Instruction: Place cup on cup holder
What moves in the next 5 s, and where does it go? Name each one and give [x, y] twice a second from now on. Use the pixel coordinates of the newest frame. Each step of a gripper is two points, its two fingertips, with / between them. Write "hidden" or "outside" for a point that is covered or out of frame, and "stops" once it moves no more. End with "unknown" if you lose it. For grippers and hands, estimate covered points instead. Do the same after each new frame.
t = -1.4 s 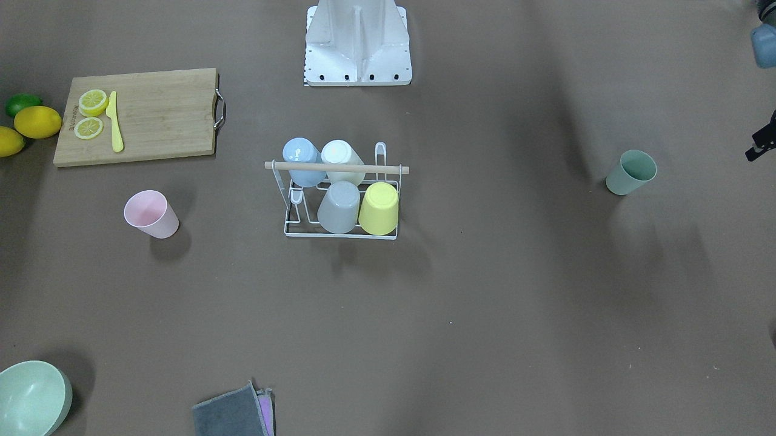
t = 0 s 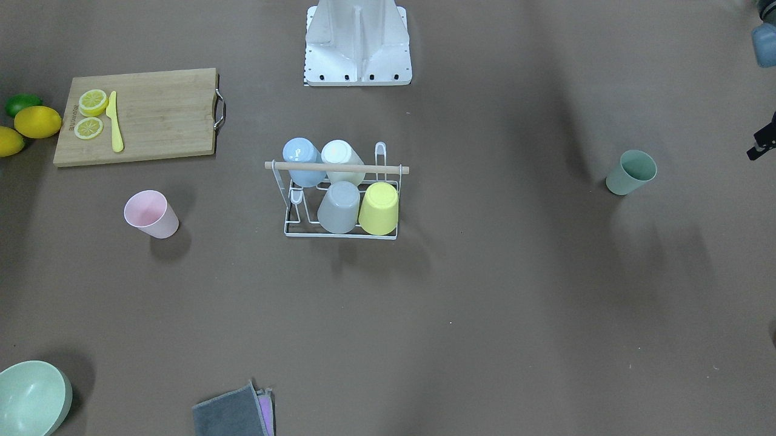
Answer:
robot's left gripper: outside/[750, 158] outside/[754, 160] outside/[755, 159] outside/[758, 163] outside outside outside outside outside outside [775, 234]/[740, 251]
robot's right gripper: outside outside outside outside outside outside outside [57, 300]/outside [137, 284]/[85, 293] [159, 251]/[110, 259] [156, 244]/[108, 252]

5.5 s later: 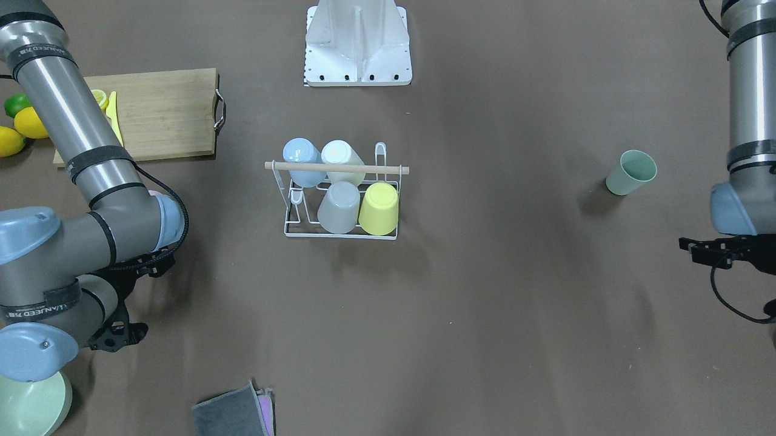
pink cup: [152, 214] hidden hidden hidden hidden [152, 214] hidden hidden hidden [147, 251] [176, 238]
robot's left gripper: [717, 228]/[681, 242] [699, 207]/[661, 218] [701, 202]/[662, 212] [684, 204]/[647, 214] [668, 203]/[632, 213] [661, 200]/[625, 210] [655, 195]/[619, 205] [653, 192]/[618, 201] [651, 188]/[616, 198] [644, 184]/[609, 193] [645, 182]/[609, 191]
robot's right gripper: [166, 247]/[119, 254] [183, 239]/[138, 245] [183, 233]/[139, 238] [182, 223]/[137, 227] [184, 215]/[140, 218] [184, 211]/[141, 215] [180, 207]/[148, 209] [175, 211]/[142, 213] [173, 225]/[137, 231] [177, 248]/[136, 263] [218, 244]/[176, 263]

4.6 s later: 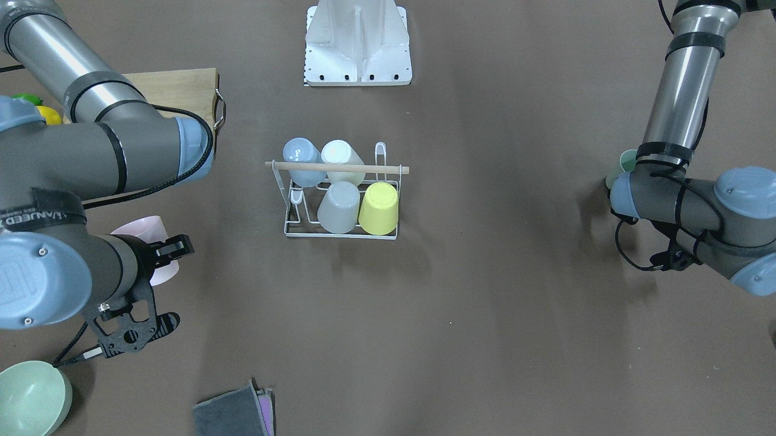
pink cup: [147, 251] [180, 237] [213, 222] [244, 214] [272, 212] [285, 204] [286, 191] [288, 181] [291, 184] [294, 188] [295, 189]
mint green cup: [632, 172] [632, 172] [632, 172] hidden hidden hidden hidden [618, 182] [605, 211] [591, 241] [581, 258]
robot's left gripper: [644, 183]/[609, 193] [645, 181]/[609, 191] [647, 177]/[611, 185] [647, 168]/[611, 176] [642, 167]/[607, 174] [636, 165]/[609, 170] [632, 166]/[606, 169] [625, 180]/[599, 182] [625, 211]/[599, 209] [605, 247]/[577, 241] [579, 263]/[552, 251]
robot's right gripper: [180, 251]/[139, 266] [222, 242]/[180, 261] [244, 219]/[205, 244] [287, 212]/[253, 244] [320, 206]/[290, 240] [302, 214]/[274, 250] [311, 184]/[289, 221] [316, 172]/[299, 209] [320, 179]/[303, 215] stops

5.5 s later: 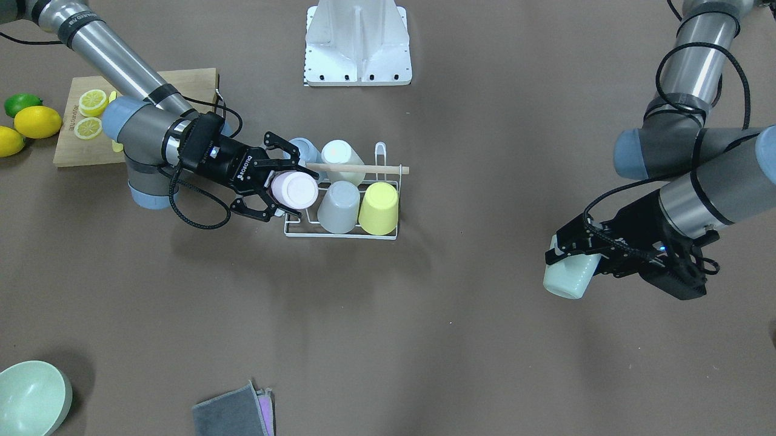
mint green cup: [572, 269] [524, 264] [500, 237] [476, 211] [436, 162] [415, 145] [397, 130] [392, 128] stops
robot's left gripper: [552, 286]/[522, 269] [518, 272]/[490, 251] [515, 250]/[489, 225] [464, 215]/[442, 189] [442, 185]/[419, 156] [425, 172]/[401, 141] [395, 150]/[371, 121] [382, 138]/[358, 110] [389, 147]/[364, 121] [392, 154]/[367, 130] [393, 155]/[368, 131]
robot's right gripper: [319, 180]/[303, 214] [320, 178]/[305, 213] [318, 168]/[298, 216] [311, 170]/[289, 219] [287, 186]/[256, 241] [250, 232]/[202, 287] [205, 271]/[142, 317] [159, 289]/[84, 328] [122, 265]/[43, 300] [73, 253]/outside [71, 250]/outside

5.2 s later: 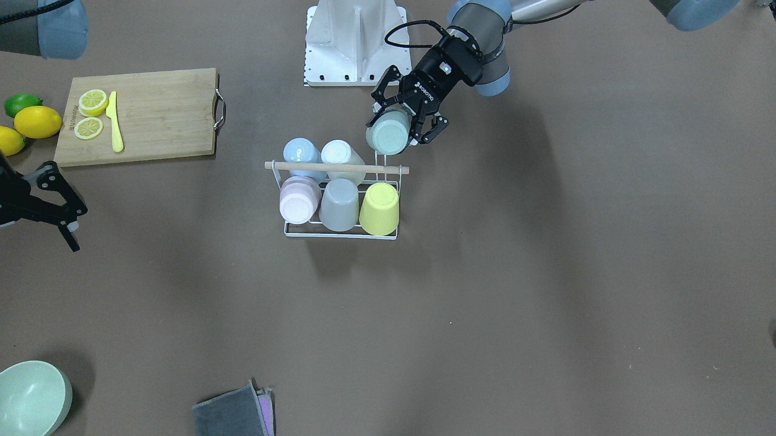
mint green cup: [389, 131] [393, 133] [398, 138] [395, 140] [391, 143] [388, 149] [384, 155] stops
robot's left gripper: [394, 154]/[368, 129] [399, 155]/[372, 131] [405, 161]/[377, 138] [403, 162]/[376, 139] [398, 162]/[371, 140] [398, 163]/[371, 141] [402, 165]/[373, 144] [413, 166]/[374, 138] [421, 169]/[381, 140] [467, 211]/[422, 184] [536, 275]/[488, 256]
robot's right gripper: [73, 249]/outside [75, 248]/outside [42, 243]/outside [7, 237]/outside outside outside outside outside outside outside outside

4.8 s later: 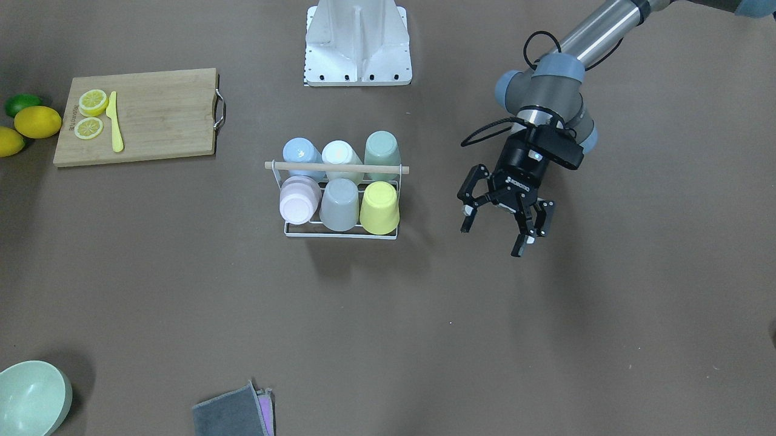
robot's left gripper: [511, 256]/[464, 233] [583, 300]/[536, 288] [638, 312]/[591, 312] [696, 308]/[647, 310] [762, 306]/[706, 307] outside/[768, 284] outside outside outside outside outside

